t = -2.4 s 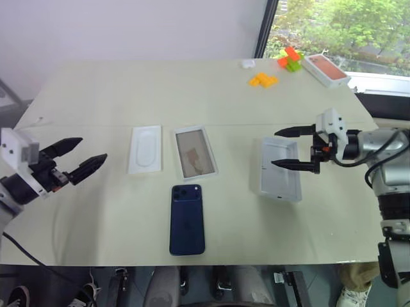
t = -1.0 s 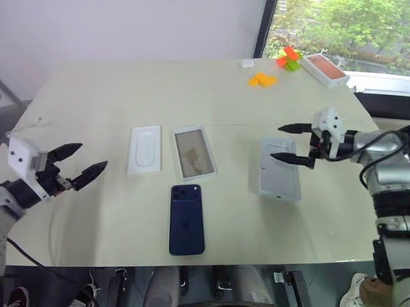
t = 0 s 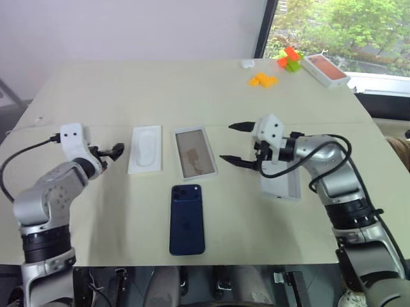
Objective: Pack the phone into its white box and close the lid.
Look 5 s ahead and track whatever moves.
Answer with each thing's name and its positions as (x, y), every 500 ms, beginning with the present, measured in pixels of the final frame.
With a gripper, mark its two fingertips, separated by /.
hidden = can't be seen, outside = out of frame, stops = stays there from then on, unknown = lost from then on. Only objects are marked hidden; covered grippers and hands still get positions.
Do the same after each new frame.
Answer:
white moulded insert tray: (145, 149) (146, 149) (146, 148) (147, 148) (148, 144) (157, 144) (181, 142) (192, 149) (191, 150) (194, 152) (195, 152)
left gripper: (122, 145)/(119, 152) (130, 144)/(127, 150) (134, 144)/(131, 149) (137, 145)/(135, 148) (137, 137)/(137, 141) (145, 138)/(145, 141) (168, 137)/(169, 140) (181, 143)/(181, 147) (181, 143)/(181, 148) (189, 141)/(187, 148) (188, 139)/(186, 146)
right gripper: (228, 127)/(219, 156) (228, 126)/(218, 154) (227, 124)/(217, 153) (226, 123)/(216, 152) (230, 124)/(220, 153) (235, 126)/(226, 154) (238, 128)/(229, 156) stops

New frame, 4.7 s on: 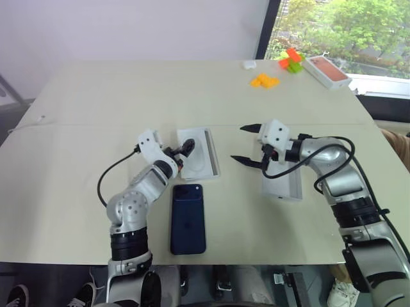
left gripper: (193, 139)/(189, 148) (185, 139)/(183, 145) (191, 147)/(191, 150) (199, 150)/(198, 152) (196, 147)/(195, 150) (189, 145)/(188, 148) (189, 148)/(188, 150) (189, 146)/(188, 148) (171, 140)/(179, 144) (144, 140)/(164, 147) (135, 164)/(151, 169)
right gripper: (240, 129)/(230, 156) (240, 129)/(231, 155) (238, 127)/(229, 155) (239, 126)/(229, 154) (236, 127)/(227, 150) (226, 135)/(221, 147) (207, 159)/(207, 161) (209, 161)/(208, 163) (216, 142)/(211, 154) (223, 133)/(213, 159) (223, 147)/(217, 171)

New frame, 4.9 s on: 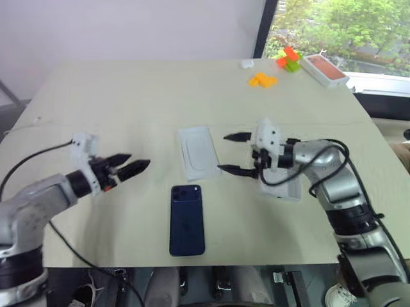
dark blue phone: (187, 219) (187, 219) (187, 219) (187, 219) (186, 221) (185, 219) (184, 218) (186, 215) (177, 216) (169, 198) (160, 189)
left gripper: (132, 155)/(151, 161) (148, 203)/(153, 203) (170, 207)/(173, 211) (179, 207)/(175, 214) (186, 206)/(177, 214) (189, 203)/(181, 211) (193, 201)/(185, 208) (185, 200)/(182, 205) (172, 202)/(171, 206) (162, 186)/(161, 190) (154, 178)/(153, 182)
right gripper: (223, 138)/(217, 166) (221, 187)/(221, 190) (222, 201)/(222, 203) (213, 204)/(213, 206) (199, 203)/(199, 205) (197, 202)/(197, 204) (195, 201)/(195, 203) (195, 200)/(195, 202) (198, 188)/(200, 202) (197, 161)/(199, 189) (197, 162)/(199, 186)

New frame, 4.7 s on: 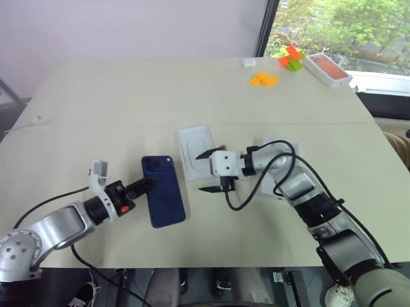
white moulded insert tray: (200, 152) (200, 152) (200, 152) (209, 161) (215, 169) (215, 174) (215, 177) stops
white box base with brown interior: (200, 153) (200, 153) (200, 153) (209, 162) (215, 170) (215, 175) (215, 179) stops
dark blue phone: (163, 191) (159, 187) (154, 182) (151, 179) (151, 173) (162, 164) (175, 160) (197, 174) (209, 177) (213, 178) (213, 179)
left gripper: (156, 180)/(156, 184) (152, 176)/(151, 180) (147, 171)/(147, 175) (145, 168)/(144, 172) (144, 162)/(144, 166) (154, 153)/(153, 157) (168, 150)/(167, 154) (192, 163)/(191, 167) (204, 165)/(202, 169) (215, 162)/(205, 169) (202, 162)/(197, 167)
right gripper: (195, 159)/(198, 189) (198, 165)/(200, 185) (201, 171)/(201, 180) (207, 180)/(206, 190) (211, 187)/(210, 199) (213, 176)/(212, 199) (219, 164)/(218, 194) (241, 149)/(238, 178) (242, 148)/(238, 177) (239, 148)/(234, 176) (237, 146)/(232, 174)

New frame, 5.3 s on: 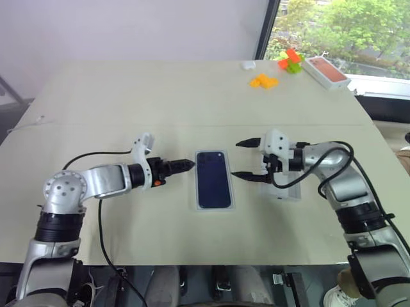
white box lid with blue phone picture: (281, 169) (281, 169) (281, 169) (281, 169) (281, 169) (278, 168) (254, 146) (201, 111) (187, 136) (179, 161) (179, 173)
left gripper: (195, 162)/(193, 166) (201, 163)/(199, 166) (200, 171)/(199, 173) (179, 157)/(187, 163) (158, 145)/(176, 155) (158, 151)/(174, 164) (151, 150)/(166, 166) (136, 145)/(153, 161) (134, 146)/(151, 159) (135, 146)/(153, 159) (150, 156)/(160, 163)
right gripper: (235, 145)/(231, 173) (221, 161)/(221, 162) (222, 173)/(222, 175) (231, 157)/(233, 167) (240, 154)/(246, 162) (252, 164)/(256, 170) (240, 148)/(242, 151) (192, 110)/(195, 114) (177, 129)/(181, 132) (167, 148)/(171, 152) (167, 161)/(171, 164)

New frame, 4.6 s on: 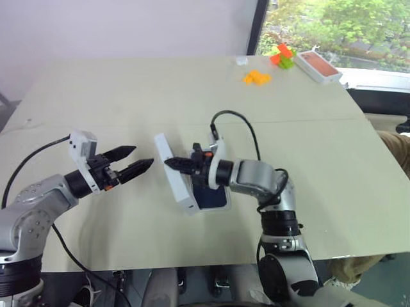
white box lid with blue phone picture: (178, 174) (180, 173) (180, 174) (189, 174) (199, 174) (207, 177) (208, 177) (209, 177) (210, 177) (213, 177) (215, 177)
left gripper: (136, 147)/(154, 159) (154, 158)/(162, 164) (168, 166)/(169, 168) (178, 164)/(178, 166) (187, 162)/(187, 164) (197, 159)/(197, 162) (194, 166)/(194, 168) (191, 172)/(191, 175) (189, 176)/(189, 178) (195, 168)/(195, 170) (198, 164)/(198, 166)
right gripper: (164, 161)/(168, 164) (168, 160)/(171, 164) (172, 158)/(183, 169) (194, 155)/(200, 173) (216, 152)/(217, 176) (238, 150)/(235, 179) (236, 155)/(234, 174) (234, 159)/(233, 169) (233, 163)/(233, 165) (233, 164)/(233, 165) (229, 158)/(229, 160)

